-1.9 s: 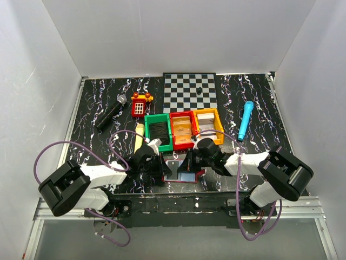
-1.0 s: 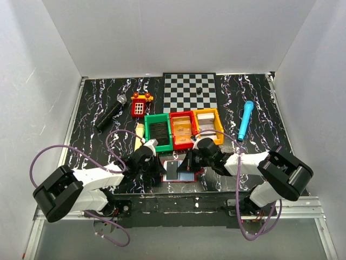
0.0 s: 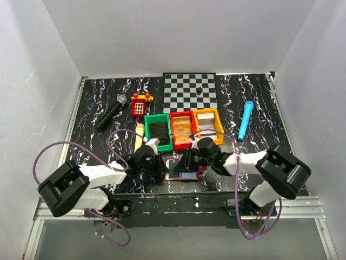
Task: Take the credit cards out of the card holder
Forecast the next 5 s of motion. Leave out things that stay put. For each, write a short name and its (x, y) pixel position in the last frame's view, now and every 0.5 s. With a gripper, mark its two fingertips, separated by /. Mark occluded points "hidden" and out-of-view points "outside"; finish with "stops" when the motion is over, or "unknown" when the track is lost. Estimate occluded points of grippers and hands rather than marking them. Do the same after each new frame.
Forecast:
black credit card: (174, 168) (175, 168) (176, 168) (177, 168) (179, 167) (180, 167) (182, 167) (187, 164) (195, 151) (189, 165) (184, 176)
robot's left gripper: (170, 171)/(170, 171) (170, 171)/(170, 171) (171, 171)/(171, 171) (171, 171)/(171, 171) (171, 171)/(171, 171) (171, 171)/(171, 171) (171, 171)/(171, 171) (170, 171)/(170, 171) (171, 153)/(178, 154) (171, 155)/(176, 164) (178, 167)/(179, 174)
robot's right gripper: (174, 169)/(177, 169) (173, 170)/(176, 171) (173, 170)/(176, 171) (174, 170)/(177, 170) (176, 168)/(179, 169) (179, 168)/(180, 169) (182, 169)/(182, 169) (187, 167)/(187, 167) (199, 150)/(199, 150) (191, 171)/(191, 171) (186, 178)/(186, 178)

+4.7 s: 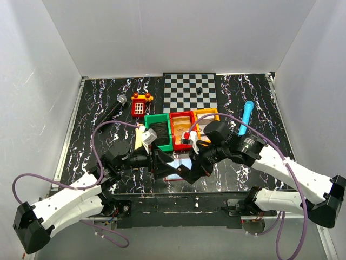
black credit card: (185, 174) (184, 178) (182, 170) (180, 161) (178, 159) (178, 159) (179, 163) (180, 167) (180, 170) stops
robot's left gripper: (174, 160)/(177, 170) (179, 169)/(179, 174) (179, 172)/(179, 172) (175, 159)/(175, 159) (175, 156)/(175, 156) (174, 156)/(174, 156) (168, 145)/(171, 155) (179, 157)/(179, 164) (182, 166)/(182, 169) (182, 161)/(182, 165) (181, 161)/(182, 164)
robot's right gripper: (189, 176)/(189, 176) (185, 178)/(185, 178) (184, 181)/(186, 168) (187, 167)/(191, 157) (183, 158)/(184, 154) (182, 158)/(182, 158) (182, 162)/(182, 162) (185, 169)/(185, 169) stops

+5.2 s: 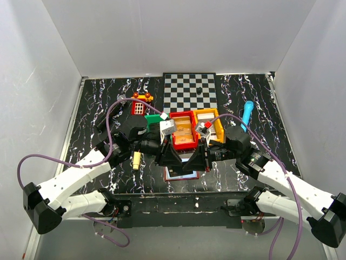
black credit card: (180, 170) (180, 170) (171, 159) (161, 145) (159, 139) (159, 138) (160, 140) (160, 140) (161, 139) stops
robot's left gripper: (182, 162)/(182, 164) (181, 163)/(181, 163) (173, 154)/(173, 154) (162, 139)/(162, 139) (159, 132)/(159, 132) (160, 131)/(160, 131) (162, 137)/(162, 137) (162, 144)/(162, 144) (163, 144)/(163, 144) (163, 142)/(163, 142) (162, 140)/(162, 140)
robot's right gripper: (183, 168)/(183, 168) (183, 169)/(183, 167) (190, 174)/(193, 162) (197, 172)/(202, 161) (202, 180)/(205, 165) (202, 181)/(204, 166) stops

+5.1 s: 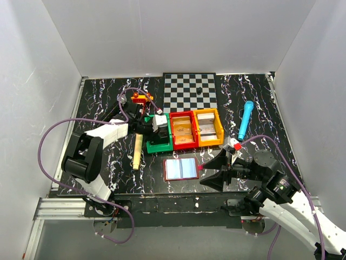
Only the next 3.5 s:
robot's left gripper: (161, 138)/(161, 138) (161, 136)/(161, 136) (162, 134)/(162, 134) (161, 134)/(161, 134) (160, 133)/(160, 134) (159, 131)/(160, 132) (135, 106)/(152, 110) (116, 136)/(131, 127)
robot's right gripper: (200, 181)/(203, 166) (199, 181)/(202, 166) (199, 181)/(202, 166) (198, 181)/(202, 166) (198, 181)/(202, 166) (198, 180)/(202, 166) (203, 163)/(214, 153) (217, 151)/(235, 149)

